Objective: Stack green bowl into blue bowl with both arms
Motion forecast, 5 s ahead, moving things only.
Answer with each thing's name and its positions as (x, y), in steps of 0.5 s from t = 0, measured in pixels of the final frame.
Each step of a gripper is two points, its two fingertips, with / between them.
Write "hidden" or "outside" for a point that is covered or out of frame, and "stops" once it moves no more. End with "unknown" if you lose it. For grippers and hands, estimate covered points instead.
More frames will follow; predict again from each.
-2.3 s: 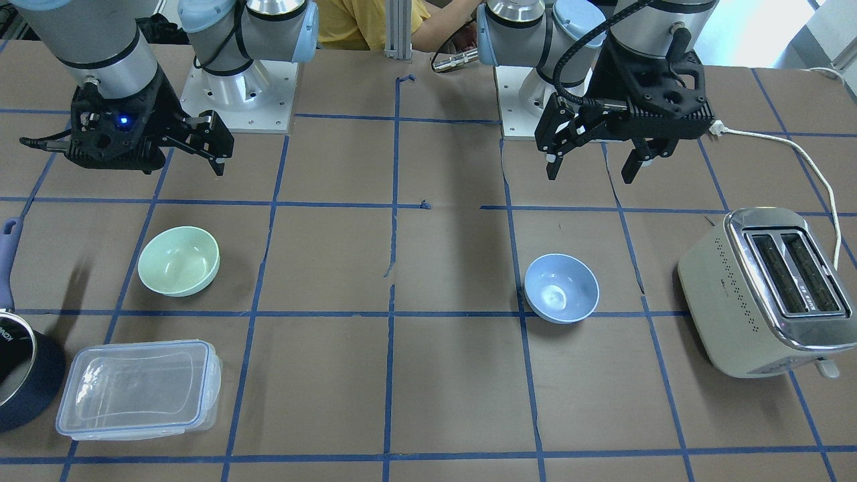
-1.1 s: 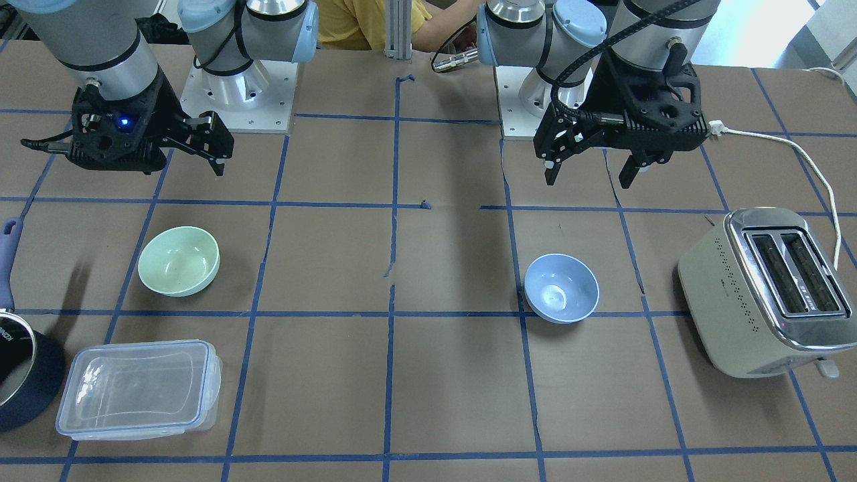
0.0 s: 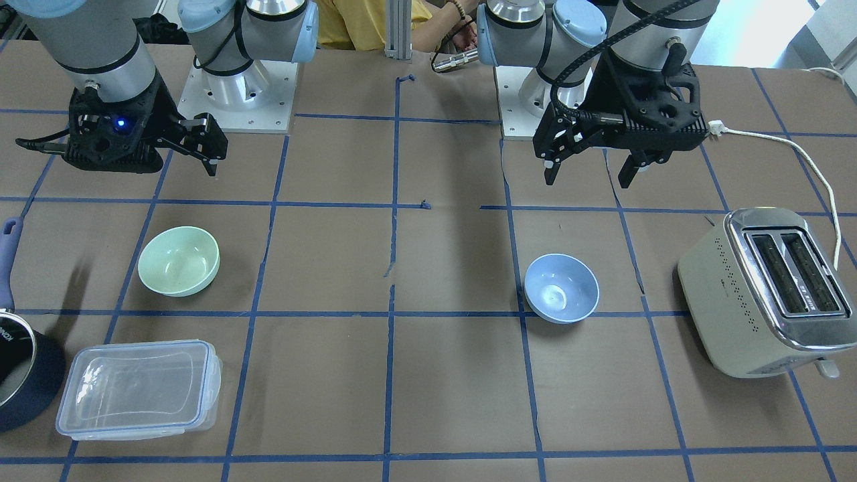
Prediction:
blue bowl: (561, 288) (561, 288) (561, 288) (561, 288) (559, 288) (541, 280) (495, 284) (436, 296) (396, 305) (387, 309) (387, 309)
robot's left gripper: (622, 181)/(554, 180) (624, 189)/(557, 189) (637, 219)/(580, 222) (628, 261)/(580, 264) (595, 277)/(560, 278) (564, 274)/(562, 274) (536, 274)/(534, 274) (454, 282)/(451, 283) (420, 292)/(418, 293) (414, 292)/(410, 293) (446, 280)/(417, 287)
robot's right gripper: (213, 173)/(147, 170) (214, 173)/(147, 170) (214, 173)/(147, 170) (215, 174)/(148, 171) (213, 175)/(146, 172) (219, 181)/(154, 178) (222, 180)/(158, 177) (223, 184)/(160, 181) (232, 223)/(176, 220) (237, 255)/(185, 252) (241, 268)/(191, 265)

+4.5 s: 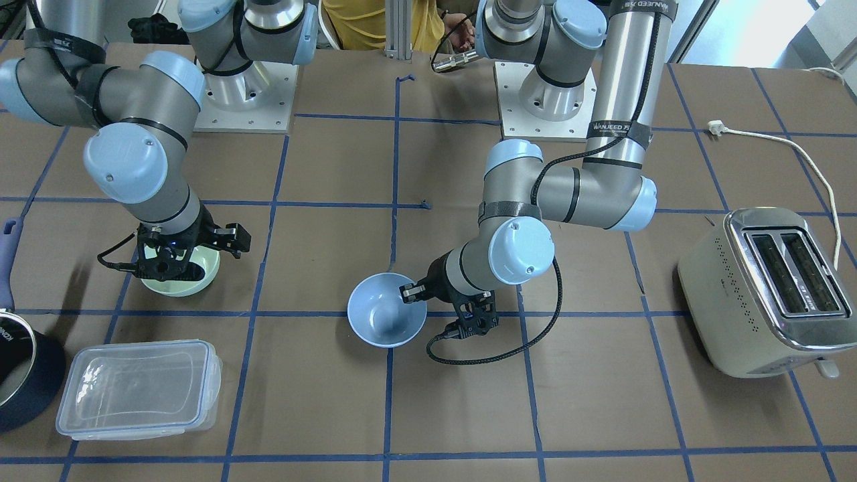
green bowl: (178, 261) (177, 260) (175, 258) (174, 257) (238, 264) (309, 272) (339, 284) (365, 295) (388, 305) stops
robot's left gripper: (414, 292)/(409, 293) (448, 279)/(418, 287) (525, 242)/(484, 239) (609, 189)/(560, 186) (622, 173)/(567, 172) (617, 174)/(558, 174) (623, 180)/(560, 180) (628, 187)/(561, 190) stops
robot's right gripper: (237, 255)/(185, 252) (241, 269)/(191, 266) (235, 269)/(205, 267) (216, 263)/(214, 263) (261, 264)/(259, 263) (345, 288)/(343, 287) (398, 314)/(396, 313) (413, 314)/(410, 310) (420, 328)/(389, 299) (335, 322)/(283, 294) (234, 248)/(170, 240)

